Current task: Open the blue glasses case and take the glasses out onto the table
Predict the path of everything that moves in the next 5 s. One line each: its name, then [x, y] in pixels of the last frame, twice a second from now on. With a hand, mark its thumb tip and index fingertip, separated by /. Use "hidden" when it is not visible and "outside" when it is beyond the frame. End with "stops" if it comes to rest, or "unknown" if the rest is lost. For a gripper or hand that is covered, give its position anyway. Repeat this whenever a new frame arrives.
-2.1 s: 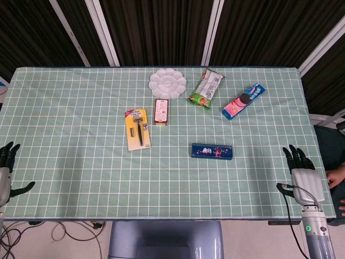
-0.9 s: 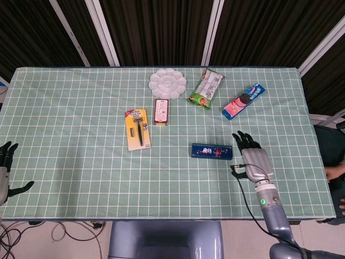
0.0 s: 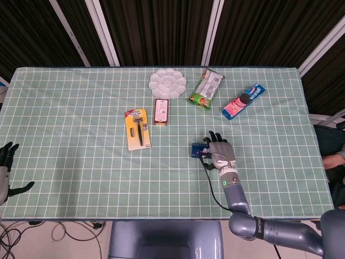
blue glasses case: [212, 152] [212, 152] [212, 151] [212, 151] [213, 150] [212, 148] [212, 145] [211, 144] [211, 144] [210, 144] [208, 149]
right robot hand: [205, 163]/[204, 140] [202, 161]/[201, 141] [202, 159]/[199, 142] [203, 158]/[199, 142] [205, 154]/[202, 139] [205, 143]/[203, 124] [202, 142]/[199, 118] [204, 151]/[199, 129] [208, 161]/[201, 142] [205, 166]/[199, 152] [204, 171]/[200, 160]

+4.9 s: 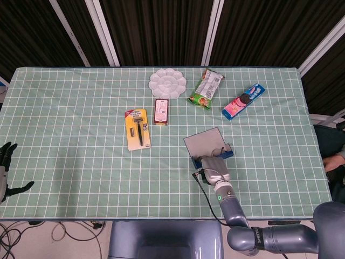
blue glasses case: [207, 148] [210, 153] [215, 156] [220, 158] [222, 159] [222, 159] [225, 161] [232, 164] [236, 163] stops
thin-framed glasses: [211, 156] [217, 158] [224, 158] [229, 157] [231, 156] [231, 156] [234, 157] [238, 156] [239, 154] stops
right robot hand: [203, 170]/[198, 159] [209, 172]/[208, 165] [222, 173]/[223, 164] [230, 171]/[232, 161] [233, 170]/[235, 146] [236, 170]/[240, 138] [244, 170]/[250, 138] [255, 166]/[262, 134] [257, 156]/[265, 126] [254, 150]/[262, 120] [248, 151]/[254, 120]

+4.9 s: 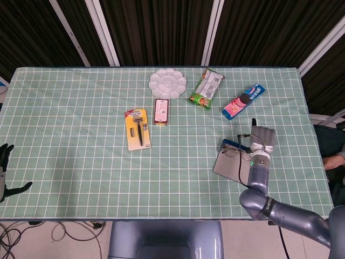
blue glasses case: [237, 162] [237, 162] [237, 162] [241, 161] [243, 159] stops
right robot hand: [247, 149]/[254, 118] [249, 155]/[257, 125] [250, 156]/[259, 127] [255, 151]/[265, 122] [252, 146]/[260, 122] [249, 146]/[255, 128] [247, 147]/[251, 133] [246, 147]/[250, 136] stops

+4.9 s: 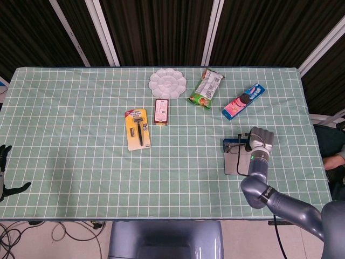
blue glasses case: [243, 156] [240, 156] [239, 153] [235, 150] [233, 147] stops
thin-framed glasses: [243, 149] [240, 148] [238, 145] [234, 142] [232, 140] [230, 140] [230, 154] [231, 168] stops
right robot hand: [247, 146]/[249, 137] [245, 145]/[246, 137] [244, 141]/[245, 134] [239, 137]/[240, 131] [237, 135]/[238, 129] [236, 133]/[238, 127] [237, 133]/[238, 126] [237, 135]/[243, 121] [236, 138]/[246, 114] [230, 154]/[233, 140] [233, 162]/[236, 151]

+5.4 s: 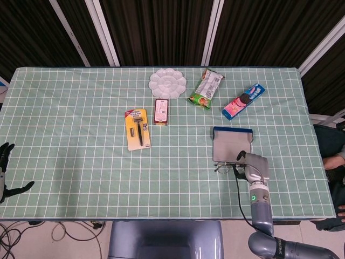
thin-framed glasses: [231, 168] [231, 168] [231, 168] [231, 168] [233, 168] [234, 166] [227, 162] [209, 164] [184, 171] [183, 162] [183, 147]
right robot hand: [234, 169]/[238, 159] [232, 169]/[234, 160] [230, 168]/[233, 160] [232, 169]/[235, 162] [234, 168]/[236, 163] [235, 167]/[236, 163] [230, 164]/[230, 159] [211, 165]/[211, 160] [185, 170]/[185, 164] [182, 173]/[183, 157] [190, 175]/[195, 140]

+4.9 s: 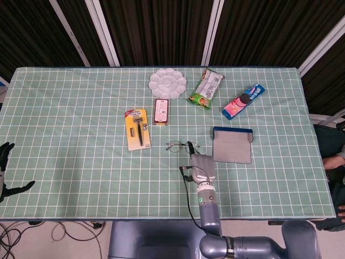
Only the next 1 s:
right robot hand: [184, 176]/[189, 142] [213, 169]/[219, 132] [263, 178]/[273, 139]

